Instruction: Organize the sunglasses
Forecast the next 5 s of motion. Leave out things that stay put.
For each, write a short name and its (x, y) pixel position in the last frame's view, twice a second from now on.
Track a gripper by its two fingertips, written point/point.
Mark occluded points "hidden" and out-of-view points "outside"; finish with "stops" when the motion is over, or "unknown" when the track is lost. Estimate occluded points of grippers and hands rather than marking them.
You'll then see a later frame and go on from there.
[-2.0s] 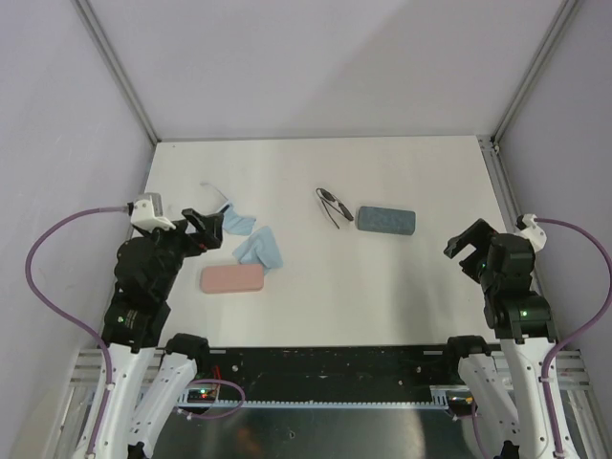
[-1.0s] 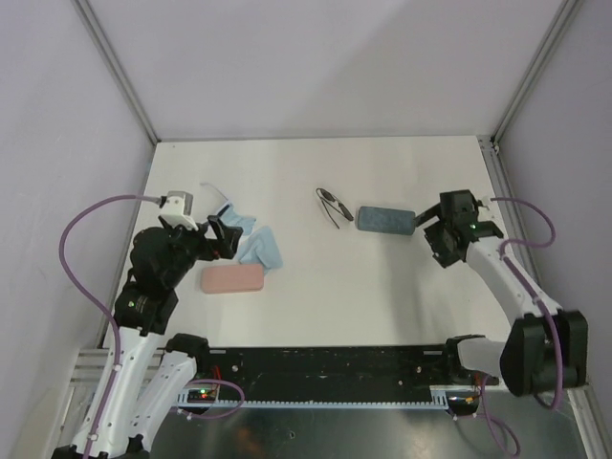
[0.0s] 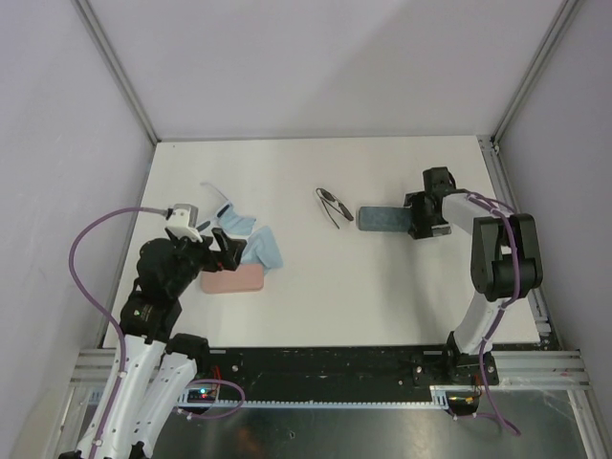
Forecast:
blue-grey glasses case with green lining: (386, 219) (388, 216) (389, 218) (389, 219) (389, 219) (389, 219) (390, 220) (396, 226) (400, 230) (385, 216) (368, 211)
robot's left gripper: (214, 238)/(244, 240) (221, 241)/(250, 242) (287, 245)/(315, 258) (365, 199)/(384, 223) (377, 202)/(390, 226) (372, 204)/(385, 226) (375, 212)/(384, 228) (379, 222)/(389, 244) (383, 227)/(392, 243) (370, 221)/(383, 228) (357, 227)/(361, 223)
robot's right gripper: (407, 208)/(411, 232) (412, 211)/(415, 221) (428, 231)/(441, 250) (435, 233)/(459, 252) (430, 238)/(455, 255) (427, 236)/(450, 254) (424, 237)/(447, 254) (423, 238)/(446, 256) (423, 238)/(446, 256) (414, 240)/(434, 252) (387, 232)/(393, 233)

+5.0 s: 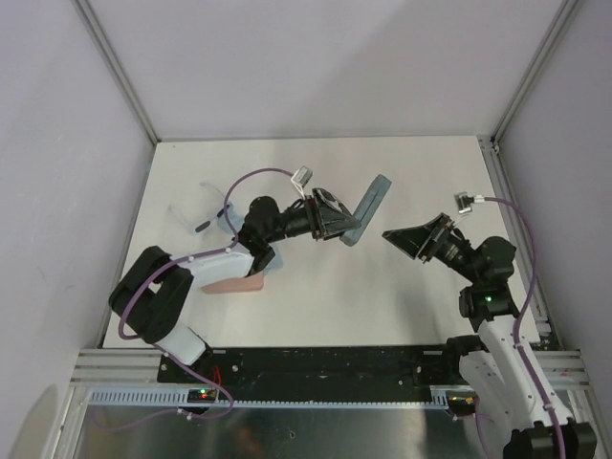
blue-grey glasses case with green lining: (366, 210) (364, 206) (367, 210) (371, 216) (370, 218) (366, 234) (359, 243) (355, 233) (363, 230) (370, 233) (370, 240)
robot's left gripper: (357, 226)/(360, 222) (354, 221)/(352, 216) (362, 229)/(359, 224) (365, 234)/(363, 230) (363, 234)/(362, 231) (346, 246)/(360, 246) (334, 251)/(352, 253) (322, 241)/(336, 238) (342, 241)/(348, 238) (345, 242)/(350, 239) (313, 228)/(322, 224)
robot's right gripper: (384, 231)/(390, 233) (373, 221)/(375, 224) (371, 217)/(372, 219) (372, 216)/(372, 217) (369, 214)/(374, 217) (368, 235)/(381, 242) (369, 241)/(391, 251) (393, 239)/(408, 249) (377, 243)/(380, 241) (377, 237)/(377, 237) (375, 243)/(376, 243)

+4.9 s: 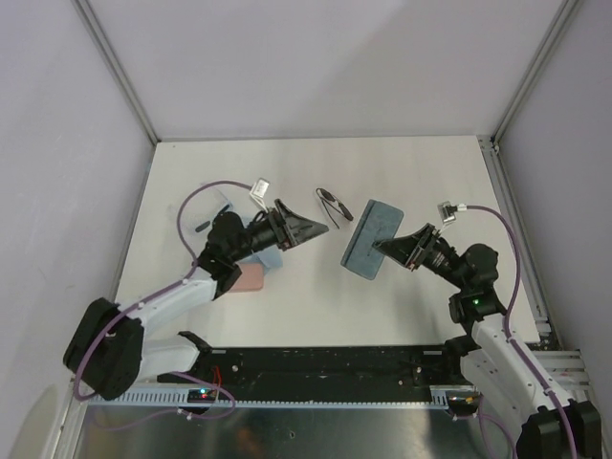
blue-grey glasses case with green lining: (373, 239) (344, 251) (323, 258) (315, 258) (308, 257) stops
light blue cleaning cloth: (259, 250) (259, 250) (259, 250) (259, 250) (259, 250) (261, 248) (260, 228) (332, 250) (364, 277) stops
robot's left gripper: (319, 231)/(327, 227) (282, 231)/(302, 228) (272, 245)/(294, 241) (255, 247)/(275, 238) (246, 252)/(266, 242) (255, 247)/(258, 246) (263, 220)/(263, 220) (339, 238)/(339, 238) (331, 245)/(357, 250) (335, 256)/(349, 261) (343, 263)/(355, 268)
robot's right gripper: (375, 242)/(376, 242) (359, 250)/(362, 251) (324, 245)/(343, 252) (340, 251)/(359, 254) (358, 251)/(379, 252) (356, 260)/(376, 261) (353, 263)/(373, 264) (401, 242)/(421, 249) (400, 264)/(417, 271) (386, 276)/(399, 278) (388, 270)/(398, 273)

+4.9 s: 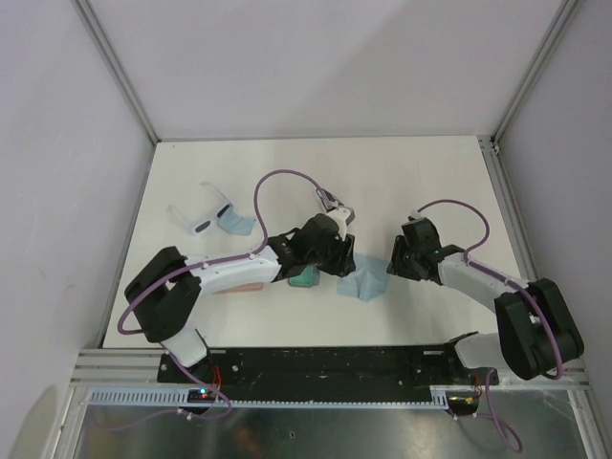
blue-grey glasses case with green lining: (306, 257) (306, 257) (306, 257) (306, 257) (306, 257) (306, 257) (306, 257) (305, 257) (295, 252) (290, 250) (290, 250)
light blue cleaning cloth: (364, 277) (366, 278) (367, 278) (368, 278) (370, 281) (371, 285) (386, 284) (403, 282) (396, 289) stops
robot's left gripper: (343, 263)/(355, 268) (346, 282)/(356, 287) (352, 287)/(362, 292) (358, 290)/(363, 293) (359, 294)/(359, 294) (368, 291)/(368, 291) (393, 281)/(393, 281) (367, 272)/(379, 277) (343, 265)/(359, 272) (354, 273)/(369, 284) (353, 273)/(366, 283)
robot's right gripper: (388, 270)/(399, 273) (389, 263)/(389, 263) (392, 266)/(394, 267) (394, 264)/(396, 264) (391, 262)/(396, 263) (399, 255)/(404, 257) (407, 253)/(413, 256) (414, 251)/(424, 256) (405, 258)/(416, 262) (418, 278)/(423, 282) (411, 283)/(418, 288)

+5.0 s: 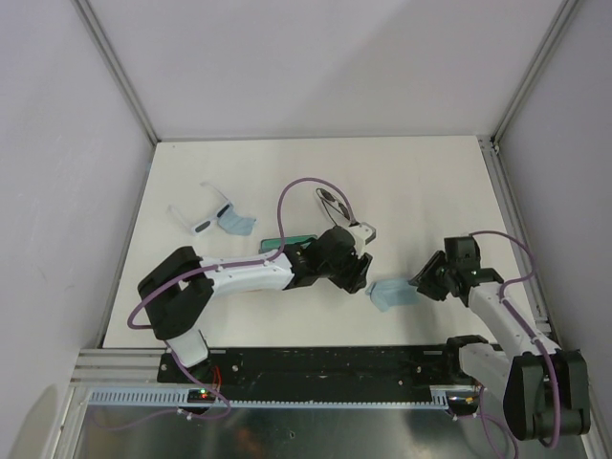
light blue cleaning cloth: (393, 293) (393, 293) (393, 293) (393, 290) (393, 289) (393, 289) (398, 281) (402, 275) (408, 261) (410, 263) (414, 260)
robot's left gripper: (352, 274)/(365, 284) (352, 275)/(364, 284) (350, 276)/(362, 285) (350, 276)/(362, 285) (360, 271)/(371, 281) (364, 274)/(374, 285) (367, 271)/(376, 282) (373, 269)/(382, 279) (377, 271)/(385, 280) (389, 273)/(395, 279) (400, 275)/(407, 282)
robot's right gripper: (411, 282)/(417, 288) (409, 279)/(415, 285) (409, 278)/(413, 283) (407, 275)/(408, 276) (409, 272)/(411, 274) (410, 272)/(410, 272) (413, 259)/(413, 259) (416, 255)/(416, 255) (419, 246)/(419, 246) stops

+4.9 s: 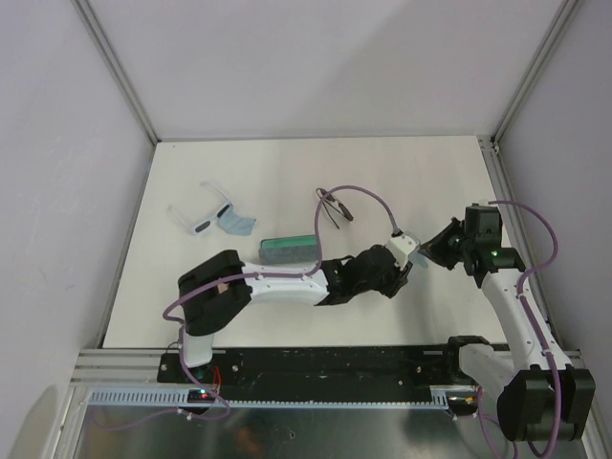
light blue cleaning cloth: (414, 260) (415, 261) (415, 261) (418, 261) (413, 263) (399, 263) (389, 258) hidden hidden hidden hidden
robot's left gripper: (399, 274)/(407, 280) (397, 274)/(407, 281) (400, 277)/(408, 283) (406, 280)/(407, 280) (400, 284)/(400, 284) (384, 281)/(384, 281) (363, 282)/(363, 282) (346, 262)/(346, 262) (356, 277)/(356, 277) (375, 281)/(375, 281) (386, 294)/(393, 301)
robot's right gripper: (419, 248)/(419, 248) (419, 249)/(419, 249) (419, 249)/(419, 249) (421, 248)/(421, 248) (418, 249)/(418, 249) (407, 250)/(407, 250) (391, 247)/(391, 247) (368, 231)/(368, 231) (369, 236)/(369, 236) (381, 245)/(381, 245) (398, 247)/(404, 251)

